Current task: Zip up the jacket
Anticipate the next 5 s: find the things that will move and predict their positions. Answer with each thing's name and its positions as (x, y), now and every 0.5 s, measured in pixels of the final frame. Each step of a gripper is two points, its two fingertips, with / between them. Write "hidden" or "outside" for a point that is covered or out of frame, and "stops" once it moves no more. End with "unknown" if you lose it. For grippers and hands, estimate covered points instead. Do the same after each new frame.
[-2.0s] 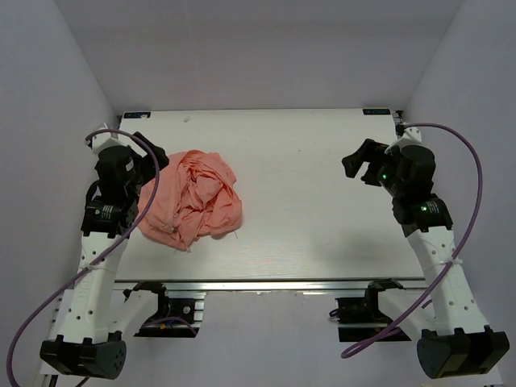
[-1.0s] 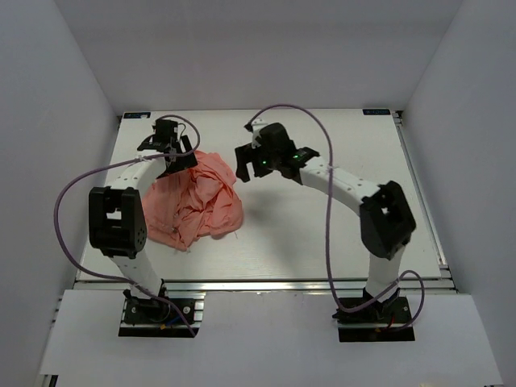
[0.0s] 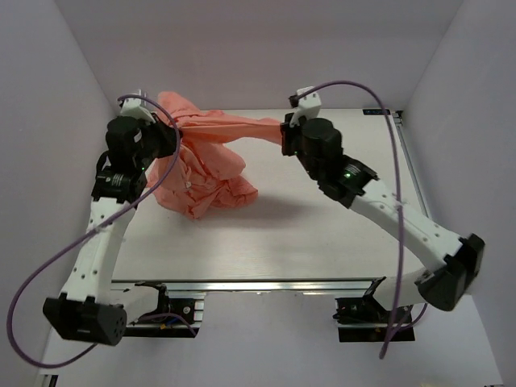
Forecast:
salmon pink jacket: (208, 157) (227, 164) (258, 208) (273, 229) (273, 229) (273, 228) (273, 225) (276, 222) (280, 219) (282, 214) (278, 203)
robot's left gripper: (177, 132)/(177, 132) (195, 122)/(195, 122) (201, 133)/(218, 127) (200, 154)/(220, 149) (261, 161)/(281, 166) (288, 180)/(292, 182) (243, 188)/(243, 188) (205, 190)/(225, 185) (244, 198)/(266, 202) (248, 192)/(248, 192) (199, 144)/(199, 144)
robot's right gripper: (284, 127)/(284, 127) (339, 108)/(339, 108) (355, 132)/(355, 132) (328, 167)/(354, 169) (342, 236)/(368, 244) (349, 247)/(349, 247) (356, 221)/(356, 221) (362, 196)/(362, 196) (375, 179)/(375, 179) (386, 165)/(386, 165) (387, 147)/(387, 147)

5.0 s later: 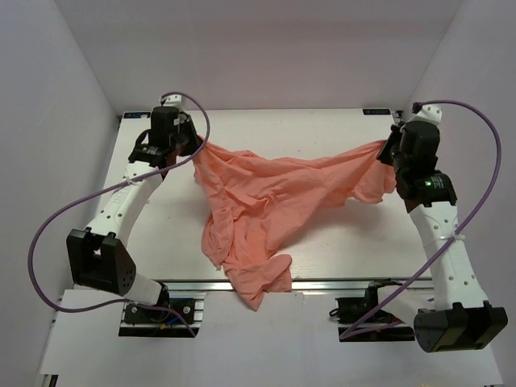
salmon pink jacket: (278, 202) (291, 158) (281, 167) (265, 218) (265, 218) (265, 218) (265, 218) (265, 211) (316, 179) (355, 183) (304, 195)
robot's left gripper: (201, 141)/(201, 141) (163, 86)/(163, 86) (172, 77)/(172, 77) (192, 140)/(207, 134) (199, 150)/(223, 144) (274, 229)/(297, 242) (289, 244)/(294, 247) (279, 207)/(279, 207) (267, 174)/(267, 174) (271, 153)/(271, 153) (229, 141)/(229, 141)
robot's right gripper: (387, 143)/(387, 143) (487, 82)/(487, 82) (451, 76)/(451, 76) (358, 132)/(358, 132) (351, 134)/(377, 137) (351, 158)/(375, 163) (344, 173)/(349, 174) (363, 145)/(363, 145) (440, 93)/(440, 93) (481, 71)/(481, 71) (343, 118)/(343, 118)

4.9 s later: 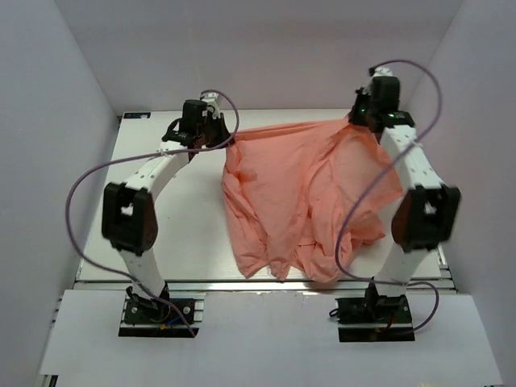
salmon pink jacket: (305, 196) (294, 190) (294, 190) (294, 190) (296, 191) (304, 192) (311, 192) (307, 185) (303, 185) (303, 185) (298, 185)
robot's left gripper: (231, 140)/(231, 140) (208, 131)/(227, 127) (258, 206)/(277, 217) (286, 234)/(302, 253) (299, 235)/(299, 235) (297, 212)/(312, 235) (266, 207)/(285, 222) (245, 194)/(266, 205) (250, 175)/(272, 184) (257, 162)/(278, 168) (240, 173)/(261, 175)
robot's right gripper: (352, 114)/(352, 114) (331, 122)/(353, 122) (355, 163)/(379, 172) (343, 193)/(360, 200) (357, 184)/(357, 184) (393, 127)/(393, 127) (391, 129)/(391, 129) (370, 109)/(373, 111) (351, 135)/(374, 142) (313, 200)/(333, 205) (337, 220)/(346, 223)

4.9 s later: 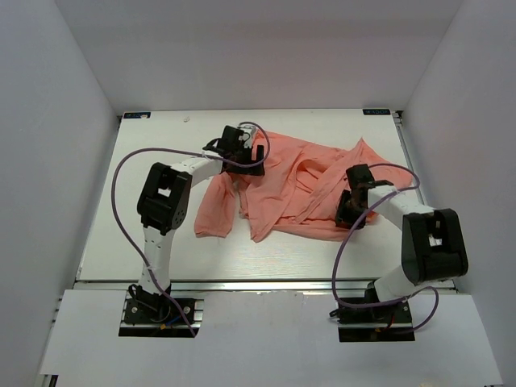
salmon pink jacket: (303, 185) (257, 184) (247, 184) (247, 184) (247, 184) (247, 184) (247, 185) (255, 194) stops
robot's left gripper: (242, 171)/(263, 174) (204, 196)/(227, 191) (192, 185)/(216, 176) (207, 194)/(229, 186) (214, 201)/(235, 194) stops
robot's right gripper: (337, 225)/(348, 228) (306, 172)/(315, 172) (298, 167)/(321, 165) (267, 197)/(288, 193) (270, 196)/(277, 196) (272, 196)/(273, 196) (289, 188)/(289, 188) (334, 201)/(334, 201) (286, 229)/(286, 229) (262, 245)/(275, 236) (279, 237)/(291, 233)

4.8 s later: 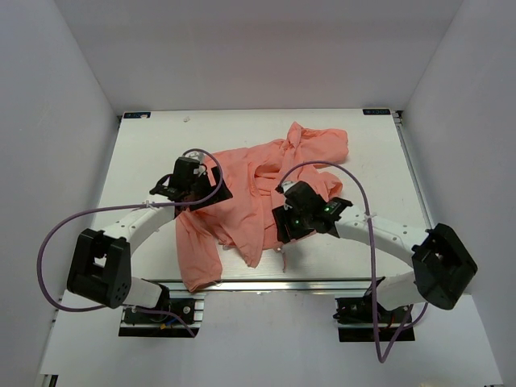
robot's left gripper: (209, 203)/(231, 196) (217, 198)/(237, 191) (230, 194)/(249, 187) (231, 194)/(251, 187) (230, 192)/(250, 185) (227, 197)/(247, 189) (226, 190)/(246, 183) (223, 189)/(243, 182) (225, 196)/(246, 189) (232, 196)/(251, 188) (237, 183)/(257, 176)
robot's right gripper: (278, 238)/(291, 233) (272, 230)/(277, 228) (300, 226)/(300, 226) (335, 200)/(335, 200) (266, 254)/(269, 250) (267, 253)/(278, 244) (270, 250)/(282, 243) (254, 241)/(268, 233) (296, 225)/(314, 224) (309, 205)/(326, 208) (316, 172)/(335, 176)

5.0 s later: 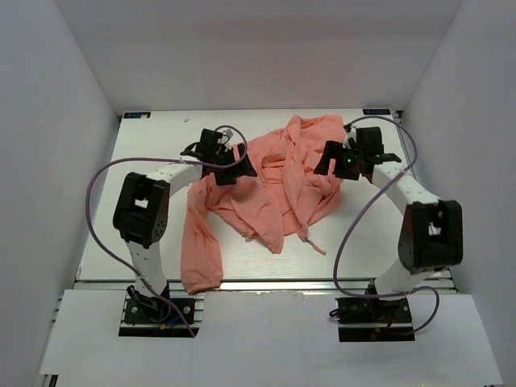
robot's left gripper: (237, 182)/(256, 175) (230, 182)/(250, 176) (226, 197)/(246, 190) (222, 202)/(242, 194) (217, 206)/(237, 199) stops
robot's right gripper: (315, 171)/(335, 175) (287, 187)/(304, 189) (275, 185)/(290, 187) (253, 203)/(271, 199) (264, 210)/(286, 203) (306, 237)/(329, 233) (320, 243)/(321, 243) (342, 222)/(342, 222) (298, 252)/(298, 252) (285, 264)/(304, 249) (289, 250)/(304, 240)

